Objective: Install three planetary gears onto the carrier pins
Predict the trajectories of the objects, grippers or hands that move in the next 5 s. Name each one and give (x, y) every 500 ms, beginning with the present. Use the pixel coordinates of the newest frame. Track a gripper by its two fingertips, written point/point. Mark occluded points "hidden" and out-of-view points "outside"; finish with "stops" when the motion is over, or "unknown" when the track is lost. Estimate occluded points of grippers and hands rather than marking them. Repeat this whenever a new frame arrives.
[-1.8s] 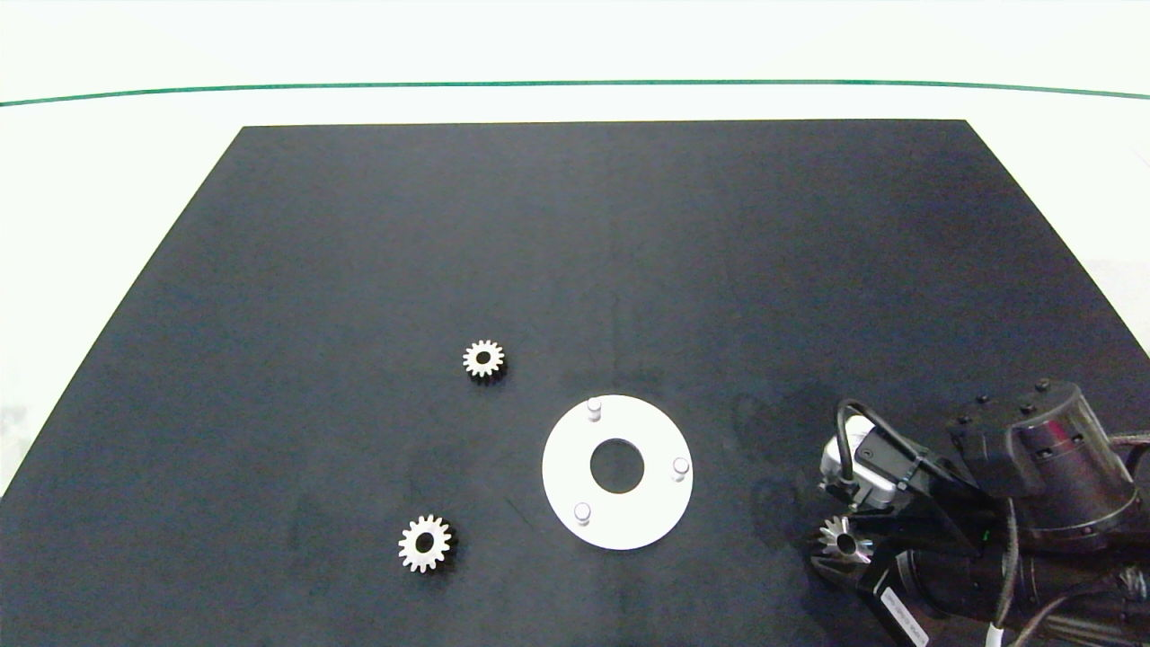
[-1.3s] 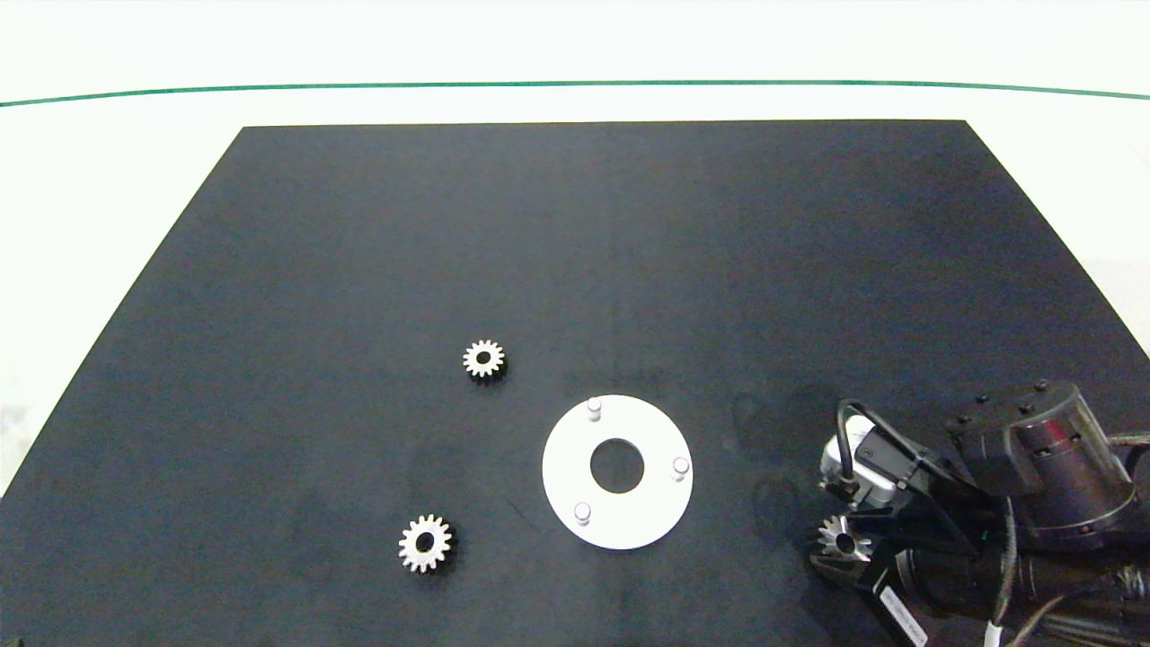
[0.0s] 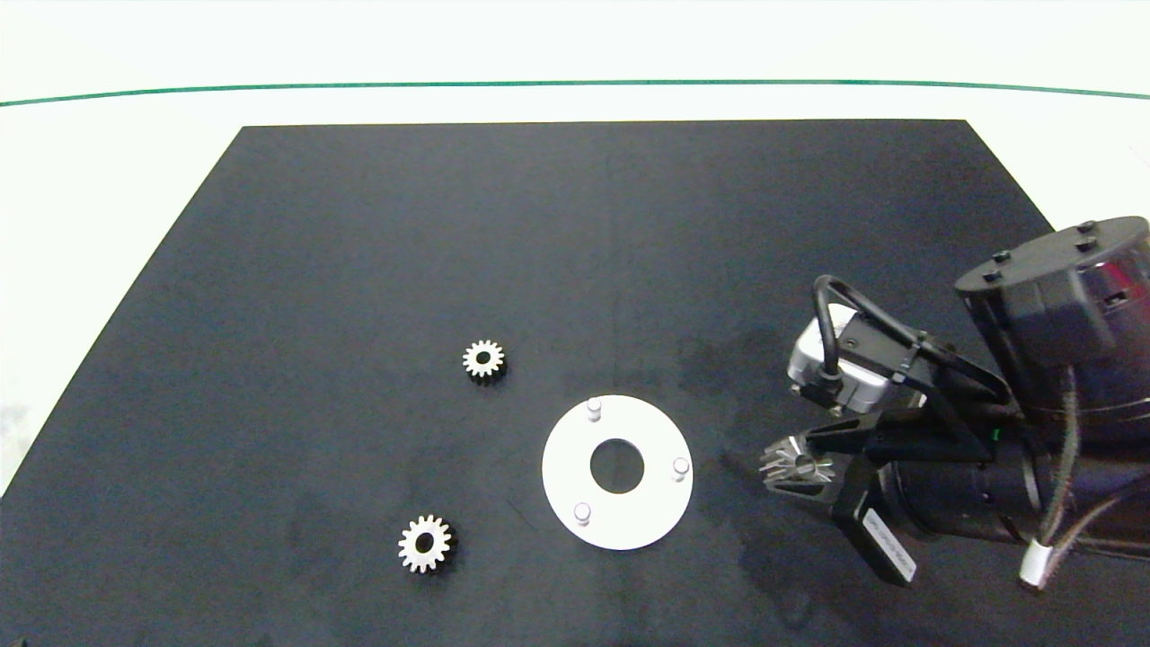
small silver gear: (798, 467) (729, 464) (699, 465) (693, 462) (686, 463) (681, 464) stops
robot's left gripper: outside outside outside outside outside outside outside outside (114, 548)/(232, 631) (238, 556)/outside (311, 522)/(387, 629)
robot's right gripper: (787, 465)/(796, 451) (719, 461)/(727, 448) (694, 465)/(703, 452) (686, 461)/(695, 448) (678, 461)/(687, 449) (674, 464)/(682, 451) (647, 500)/(708, 415) (716, 480)/(787, 388) outside outside outside

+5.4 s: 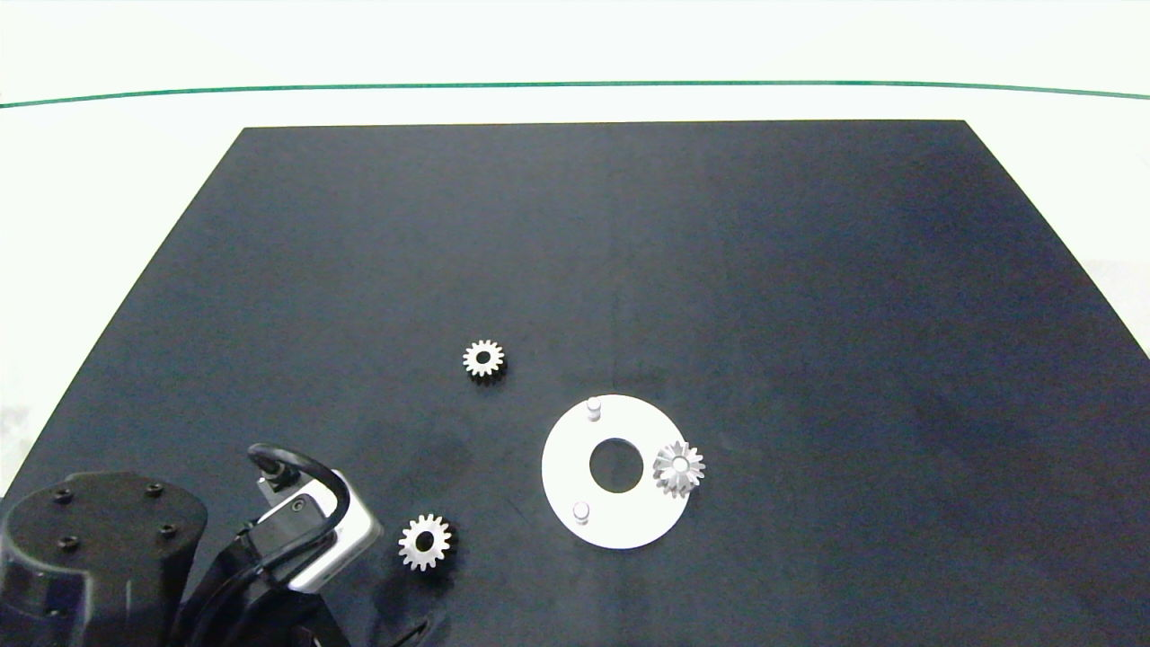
small silver gear: (426, 543) (426, 543) (426, 543) (426, 543) (426, 543) (428, 545) (430, 547) (434, 547) (435, 548) (433, 554) (448, 557)
robot's left gripper: (357, 520)/(426, 629) (381, 511)/(448, 616) (392, 506)/(458, 609) (405, 509)/(465, 599) (410, 522)/(459, 597) (416, 528)/(455, 588) (421, 535)/(450, 578) (432, 539)/(451, 567) (437, 548)/(446, 561) (441, 556)/(442, 557) (453, 550)/(453, 551)

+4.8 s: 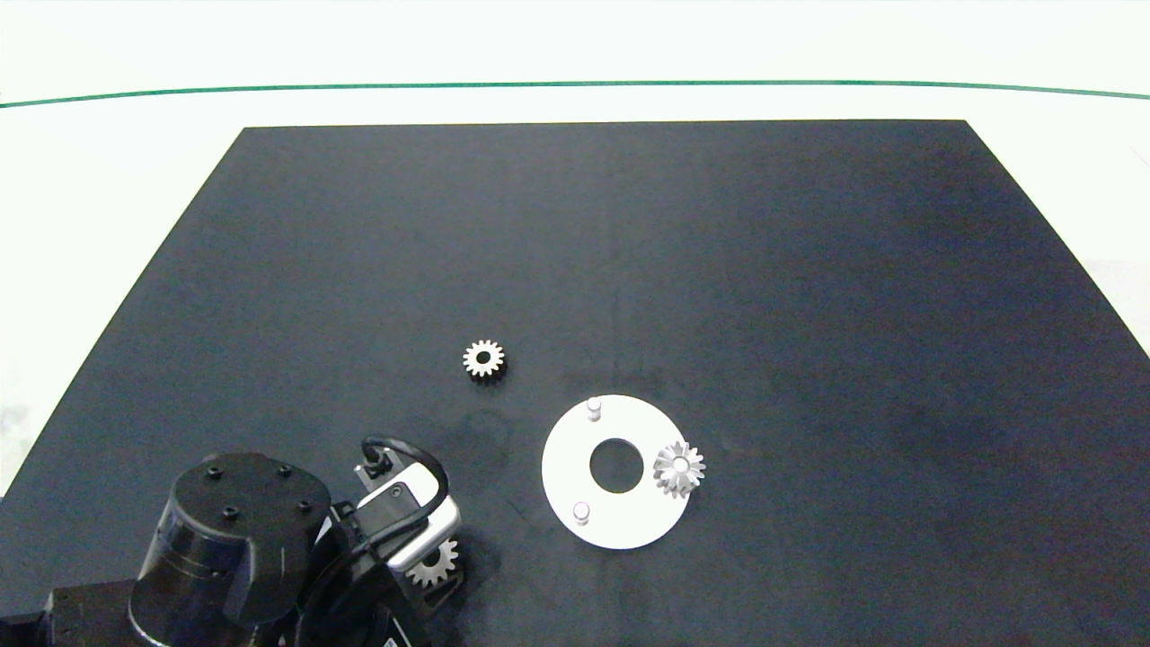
small silver gear: (431, 561) (473, 552) (515, 542) (556, 533) (595, 527) (606, 523) (597, 520) (591, 524) (587, 522) stops
robot's left gripper: (440, 558)/(441, 559) (472, 537)/(473, 538) (517, 505)/(518, 506) (566, 536)/(567, 537) (603, 524)/(603, 525) (615, 524)/(615, 525) (599, 513)/(600, 514) (595, 521)/(595, 522) (593, 524)/(593, 525) (588, 513)/(588, 514) (590, 511)/(591, 512)

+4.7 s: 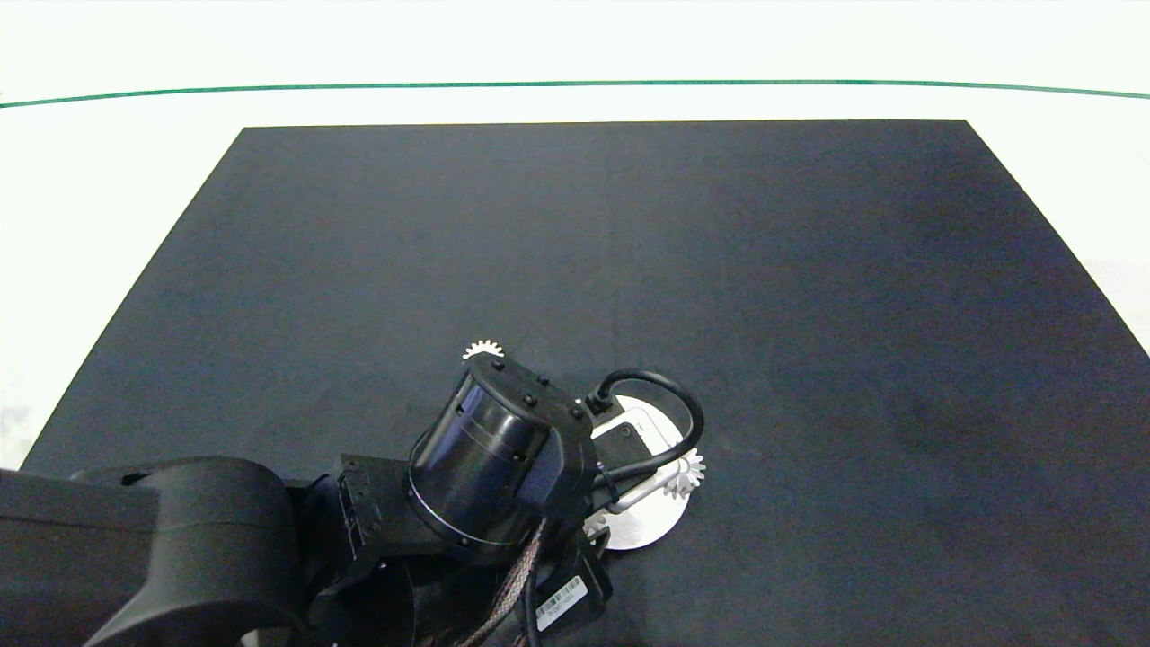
robot's left gripper: (589, 512)/(589, 513) (590, 512)/(591, 514) (585, 519)/(586, 520) (559, 466)/(616, 585) (566, 464)/(625, 581) (541, 410)/(603, 536) (460, 295)/(532, 380) (469, 310)/(534, 381) (468, 317)/(530, 383) (459, 333)/(519, 397) (465, 340)/(518, 398)

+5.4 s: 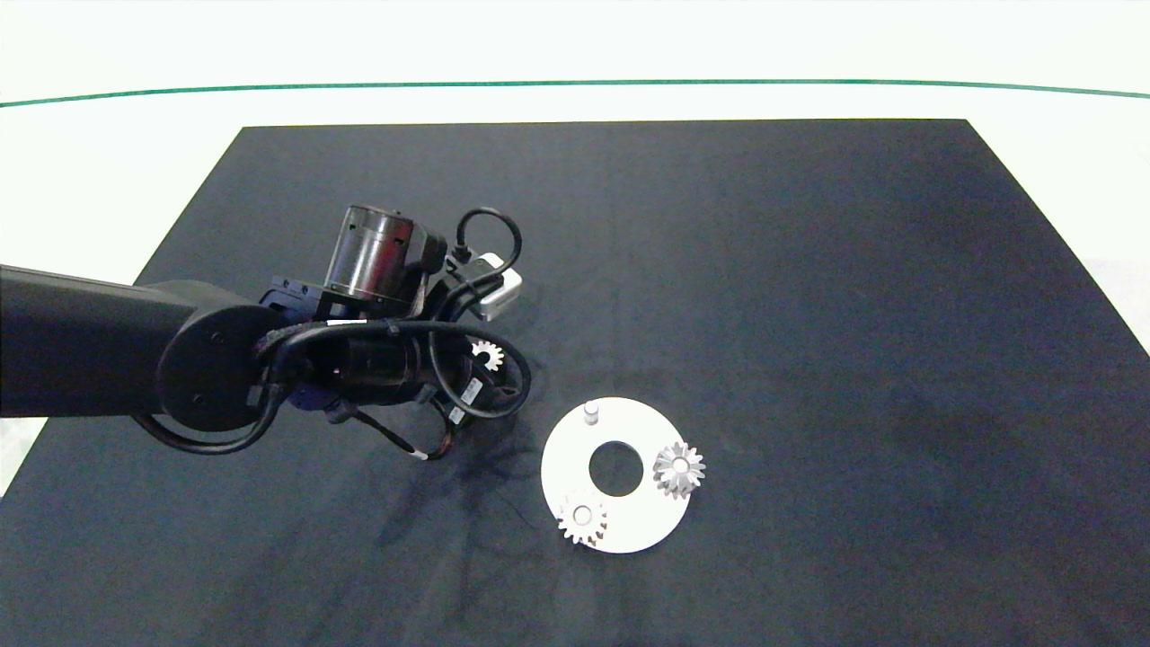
small silver gear: (483, 359) (485, 359) (487, 359) (488, 359) (492, 360) (498, 361) (526, 376) (567, 392) (588, 399) stops
robot's left gripper: (467, 345)/(513, 395) (473, 349)/(509, 388) (478, 354)/(505, 384) (484, 358)/(502, 377) (488, 363)/(497, 373) (491, 365)/(499, 374) (523, 380)/(531, 392) (571, 400)/(580, 414) (587, 403)/(596, 416) (592, 409)/(600, 422) (595, 400)/(603, 413)

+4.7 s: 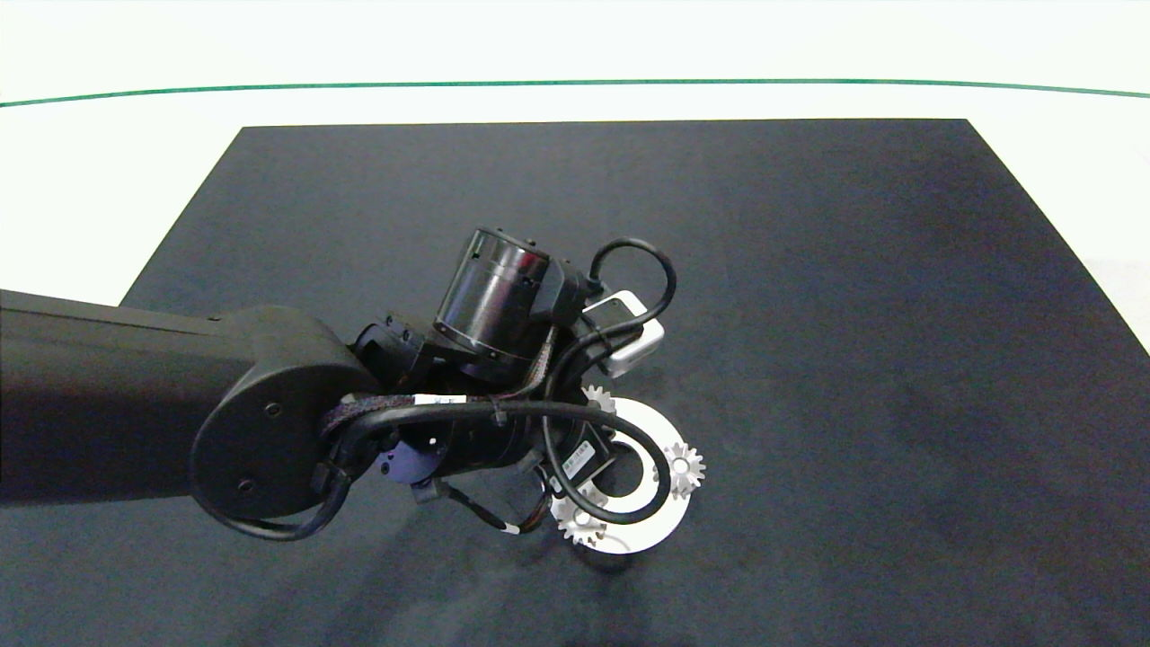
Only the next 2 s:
robot's left gripper: (592, 409)/(601, 422) (595, 401)/(603, 414) (593, 403)/(601, 415) (590, 404)/(598, 417) (567, 371)/(626, 459)

